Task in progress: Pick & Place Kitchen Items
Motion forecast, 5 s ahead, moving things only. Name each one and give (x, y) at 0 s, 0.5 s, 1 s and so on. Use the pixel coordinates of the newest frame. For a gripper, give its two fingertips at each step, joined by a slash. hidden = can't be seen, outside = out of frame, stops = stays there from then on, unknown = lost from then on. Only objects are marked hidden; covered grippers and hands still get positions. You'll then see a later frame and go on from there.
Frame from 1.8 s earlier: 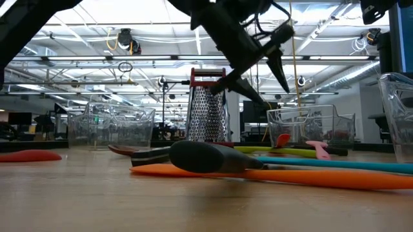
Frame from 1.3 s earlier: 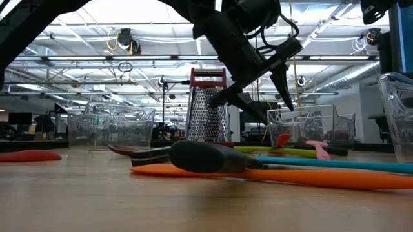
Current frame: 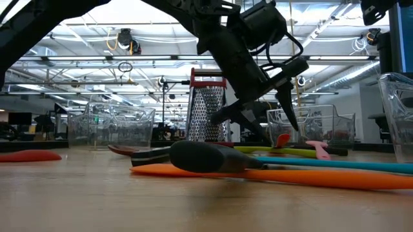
red spatula: (281, 142) (283, 142) (284, 142) (274, 106) (241, 17) hidden hidden hidden hidden hidden hidden
robot's left gripper: (271, 143)/(296, 130) (275, 152)/(300, 139) (285, 146)/(288, 145) (272, 105)/(275, 103) (246, 23)/(248, 21) outside outside outside outside outside outside

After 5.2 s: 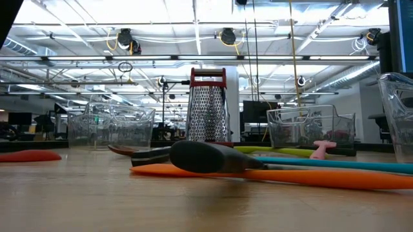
red spatula: hidden hidden (312, 3) (321, 3) (343, 10) (369, 24) (389, 35) (404, 52) hidden hidden hidden
robot's left gripper: outside outside (267, 30)/(281, 13) (245, 52)/(260, 43) (244, 53)/(259, 45) (249, 67)/(263, 58) (254, 60)/(268, 47) (253, 42)/(266, 26) (243, 22)/(254, 0) (198, 25)/outside (161, 39)/(163, 11)
robot's right gripper: outside outside outside outside (321, 7)/(321, 8) (354, 31)/(355, 32) outside outside outside outside outside

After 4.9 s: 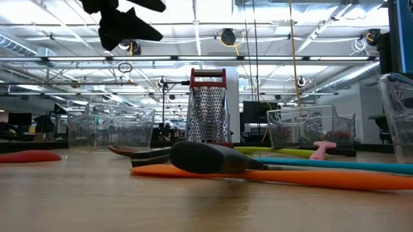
robot's left gripper: (164, 38)/(166, 10) (149, 33)/(150, 1) (143, 29)/outside (126, 14)/outside outside outside outside (115, 6)/outside (137, 28)/outside (147, 42)/(150, 15) (149, 45)/(153, 19)
robot's right gripper: outside outside outside outside outside outside outside outside outside (301, 47)/(301, 47) (310, 81)/(310, 81)

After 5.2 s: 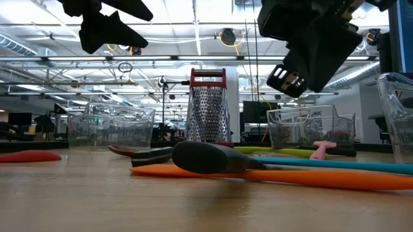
robot's right gripper: (310, 91)/(310, 91) (306, 115)/(304, 117) (300, 112)/(283, 125) (305, 120)/(286, 133) (319, 142)/(298, 154) (327, 142)/(304, 155) (321, 146)/(299, 157) (307, 163)/(290, 166) (310, 177)/(289, 172) (315, 191)/(305, 187) (291, 157)/(291, 157)

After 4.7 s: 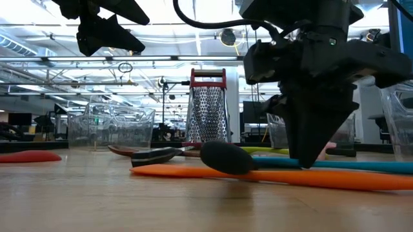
teal spatula: (328, 164) (327, 164) (327, 164) (327, 164) (326, 162) (317, 156) (302, 149) (301, 150) hidden hidden hidden
knife with dark gray handle: (231, 159) (229, 159) (229, 159) (230, 159) (246, 159) (248, 162) (260, 173) (263, 179) stops
robot's right gripper: (311, 188)/(307, 186) (282, 144)/(281, 144) (302, 145)/(291, 147) (290, 174)/(281, 170) (292, 190)/(291, 189) (275, 151)/(275, 151) (268, 144)/(268, 145) (267, 144)/(267, 144) (242, 63)/(242, 63) outside outside

